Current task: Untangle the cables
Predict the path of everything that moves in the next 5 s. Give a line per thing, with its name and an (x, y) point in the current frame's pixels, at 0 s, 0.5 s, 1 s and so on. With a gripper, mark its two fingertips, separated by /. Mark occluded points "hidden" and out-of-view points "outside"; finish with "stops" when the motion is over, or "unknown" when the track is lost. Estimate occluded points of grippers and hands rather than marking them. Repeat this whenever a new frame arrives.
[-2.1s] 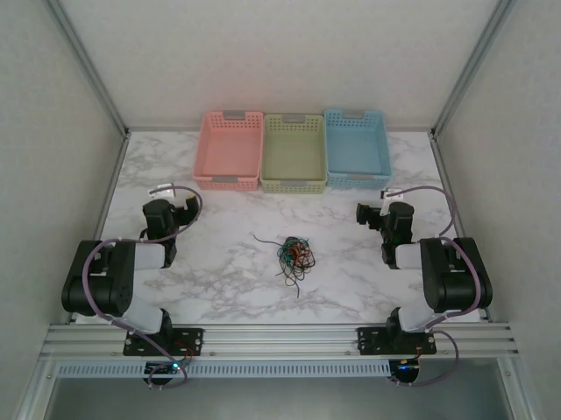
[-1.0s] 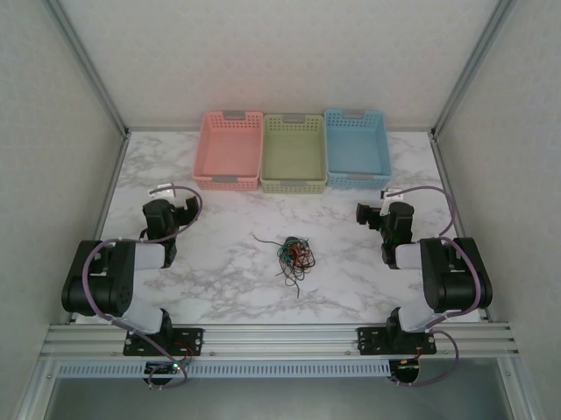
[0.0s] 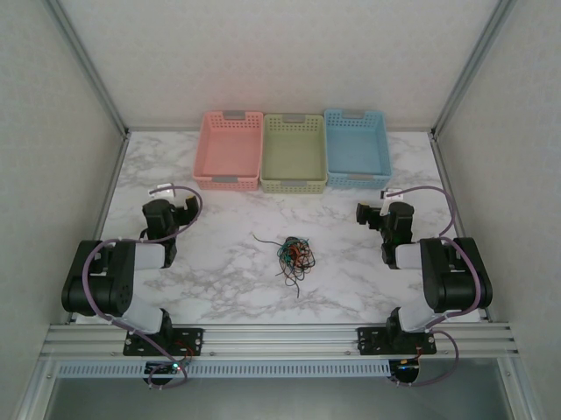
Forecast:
tangled multicolored cable bundle: (295, 257) (295, 257) (295, 257) (295, 257) (295, 257) (295, 257) (295, 257) (290, 247) (270, 232) (236, 229) (235, 229)
short black cable: (283, 246) (283, 246) (283, 246) (283, 246) (283, 246) (283, 246) (283, 245) (280, 234) (269, 216) (248, 213) (251, 209)
long thin black cable: (295, 261) (295, 261) (295, 261) (295, 261) (295, 261) (295, 261) (295, 261) (290, 249) (270, 231) (236, 228) (234, 227)
robot's left gripper: (156, 203)/(186, 198) (130, 183)/(160, 166) (148, 209)/(176, 190) (205, 245)/(230, 232) (242, 237)/(262, 230) (250, 237)/(264, 232) (260, 231)/(261, 230) (256, 213)/(257, 213) (247, 175)/(248, 175) (246, 181)/(246, 181) (246, 174)/(246, 174)
robot's right gripper: (365, 203)/(394, 205) (376, 189)/(407, 194) (385, 185)/(406, 205) (323, 227)/(344, 234) (308, 249)/(327, 252) (312, 249)/(330, 251) (315, 249)/(330, 251) (318, 245)/(333, 247) (311, 237)/(330, 240) (289, 235)/(306, 236) (270, 223)/(287, 219)

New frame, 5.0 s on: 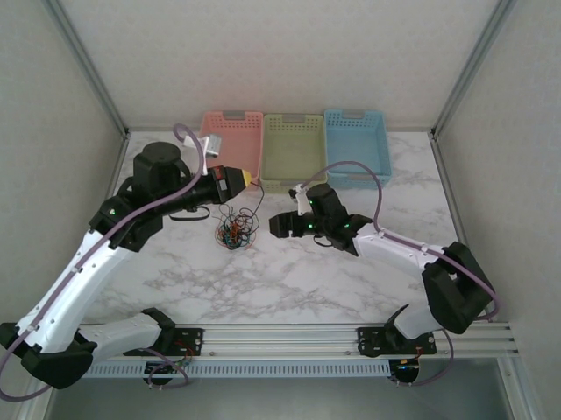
short black cable: (251, 209) (252, 206) (253, 200) (273, 198) (299, 182) (346, 141) (356, 139) (354, 143) (357, 150) (360, 157) (366, 158)
robot's left gripper: (246, 174)/(246, 174) (242, 172)/(242, 172) (232, 173)/(232, 173) (229, 171)/(229, 171) (228, 171)/(245, 168) (212, 176)/(237, 171) (197, 183)/(224, 181) (194, 189)/(221, 186) (190, 192)/(217, 188) (192, 196)/(219, 192) (187, 199)/(213, 195)
robot's right gripper: (270, 223)/(286, 219) (245, 223)/(257, 212) (257, 202)/(257, 202) (289, 188)/(290, 188) (321, 164)/(321, 164) (370, 116)/(370, 116) (389, 109)/(389, 109) (383, 118)/(383, 118) (373, 127)/(383, 130) (360, 126)/(373, 129) (380, 118)/(395, 123)

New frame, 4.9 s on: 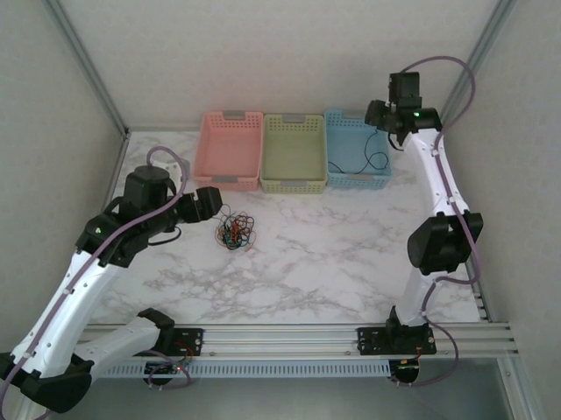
tangled multicolored cable bundle: (235, 230) (235, 230) (235, 230) (239, 231) (256, 233) (273, 237) (277, 242) (278, 244) (288, 237) (320, 228) (333, 230)
long thin black cable: (234, 227) (234, 227) (234, 227) (239, 229) (257, 229) (275, 230) (278, 236) (280, 237) (292, 229) (318, 221) (325, 223)
robot's left gripper: (187, 197)/(213, 193) (193, 218)/(219, 212) (206, 231)/(232, 220) (223, 235)/(235, 230) (236, 220)/(237, 220) (261, 230)/(262, 230) (264, 236)/(265, 237) (265, 237)/(266, 237) (264, 232)/(265, 233) (251, 235)/(261, 237) (256, 237)/(269, 240)
robot's right gripper: (375, 112)/(392, 117) (347, 176)/(361, 180) (326, 219)/(340, 220) (329, 224)/(342, 226) (321, 224)/(334, 224) (297, 219)/(308, 217) (289, 218)/(299, 215) (291, 217)/(292, 217) (311, 210)/(311, 210) (337, 199)/(337, 199) (324, 205)/(324, 205)

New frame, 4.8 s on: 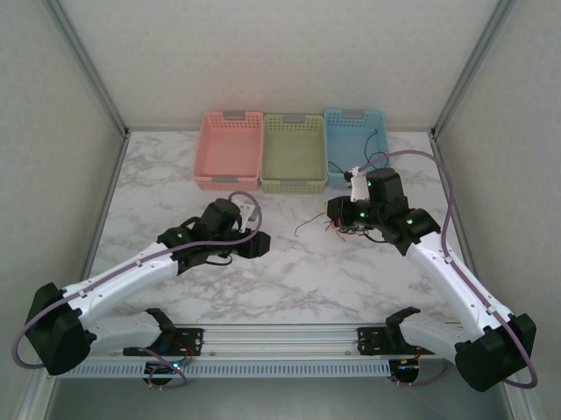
tangled multicolored cable bundle: (350, 224) (307, 238) (294, 255) (295, 260) (297, 261) (297, 261) (297, 261) (297, 260) (293, 257) (282, 250) (252, 235)
long thin black cable: (336, 222) (309, 225) (302, 241) (305, 246) (307, 246) (307, 246) (307, 245) (308, 244) (308, 240) (307, 233) (302, 223)
robot's left gripper: (253, 236)/(267, 239) (258, 239)/(274, 243) (255, 246)/(274, 250) (267, 248)/(284, 255) (282, 255)/(296, 265) (289, 258)/(299, 265) (291, 260)/(301, 267) (290, 259)/(299, 267) (289, 260)/(294, 264) (282, 254)/(283, 254) (241, 230)/(242, 230)
robot's right gripper: (327, 206)/(327, 206) (324, 181)/(324, 181) (319, 210)/(319, 210) (328, 211)/(328, 211) (333, 210)/(333, 210) (336, 210)/(336, 210) (337, 210)/(337, 210) (338, 211)/(338, 211) (339, 211)/(339, 211) (347, 210)/(347, 210) (373, 214)/(373, 214)

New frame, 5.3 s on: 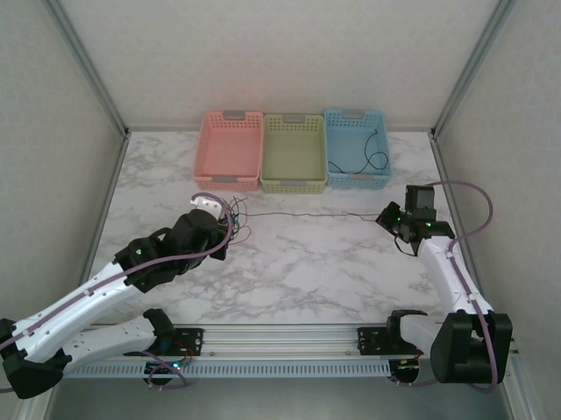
tangled multicolored cable bundle: (226, 224) (226, 236) (231, 235) (214, 235) (210, 237) (223, 240) stops
long thin black cable: (298, 215) (305, 227) (316, 232) (315, 236) (303, 238) (291, 241) (277, 258) (272, 266) (272, 267) (280, 260) (291, 249)
robot's left gripper: (219, 224)/(219, 224) (193, 224)/(194, 224) (168, 223)/(169, 223) (139, 219)/(140, 219) (159, 216)/(160, 216) (198, 215)/(199, 215) (195, 222)/(196, 222) (192, 222)/(193, 222) (192, 223)/(193, 222) (192, 223)/(193, 223) (186, 224)/(187, 224)
robot's right gripper: (386, 217)/(386, 217) (403, 221)/(403, 221) (429, 229)/(429, 229) (437, 233)/(437, 233) (429, 224)/(429, 224) (348, 219)/(348, 219) (283, 236)/(284, 236) (268, 244)/(276, 240) (269, 249)/(278, 245) (273, 250)/(277, 248) (286, 238)/(286, 238)

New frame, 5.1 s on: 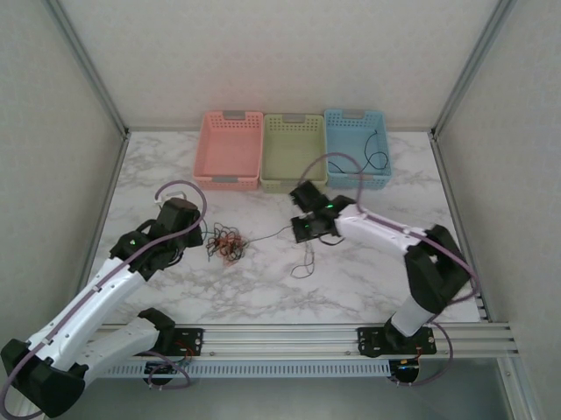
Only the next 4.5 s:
tangled multicolored cable bundle: (225, 242) (205, 244) (207, 245) (209, 246) (211, 246) (225, 248) (256, 250) (276, 251) stops
long thin black cable: (294, 247) (344, 241) (348, 198) (353, 155) (356, 146) (358, 154) stops
robot's left gripper: (183, 224)/(183, 224) (174, 225)/(174, 225) (181, 224)/(181, 224) (187, 225)/(187, 225) (192, 226)/(193, 226) (214, 225)/(215, 225) (248, 220)/(248, 220) (240, 238)/(240, 238) (238, 238)/(238, 238) (218, 229)/(218, 229)
robot's right gripper: (301, 230)/(302, 230) (358, 224)/(358, 224) (367, 168)/(368, 168) (381, 108)/(382, 108) (361, 124)/(374, 131) (353, 159)/(364, 164) (316, 223)/(325, 224) (294, 236)/(303, 236) (294, 237)/(297, 237) (326, 221)/(326, 221)

